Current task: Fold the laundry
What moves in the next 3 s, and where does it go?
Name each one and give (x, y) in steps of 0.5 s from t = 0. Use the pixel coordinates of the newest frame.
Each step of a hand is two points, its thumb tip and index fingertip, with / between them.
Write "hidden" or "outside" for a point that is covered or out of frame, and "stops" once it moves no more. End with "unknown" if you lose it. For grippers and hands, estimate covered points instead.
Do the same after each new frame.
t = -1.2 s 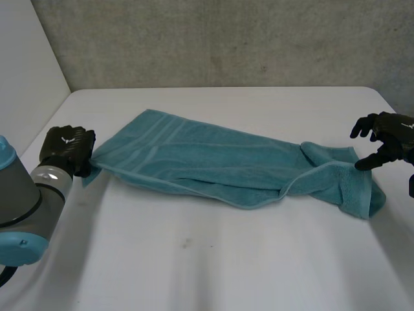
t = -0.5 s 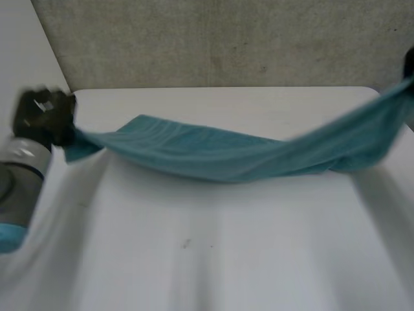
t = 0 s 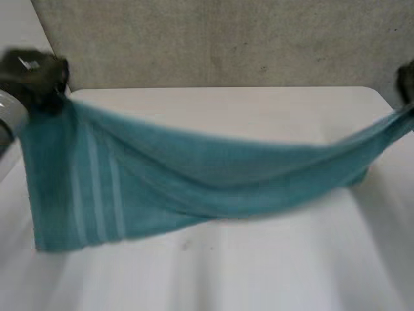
teal towel: (184, 175) (208, 68) (213, 110) (218, 152) (224, 179) (231, 166) (232, 165)
left robot hand: (57, 109)/(63, 96) outside outside outside (88, 157)/(95, 143) (113, 140)/(125, 99) (116, 153)/(126, 96)
right robot hand: (413, 113)/(407, 102) outside outside outside (379, 161)/(370, 146) (355, 149)/(348, 107) (363, 146)/(358, 92)

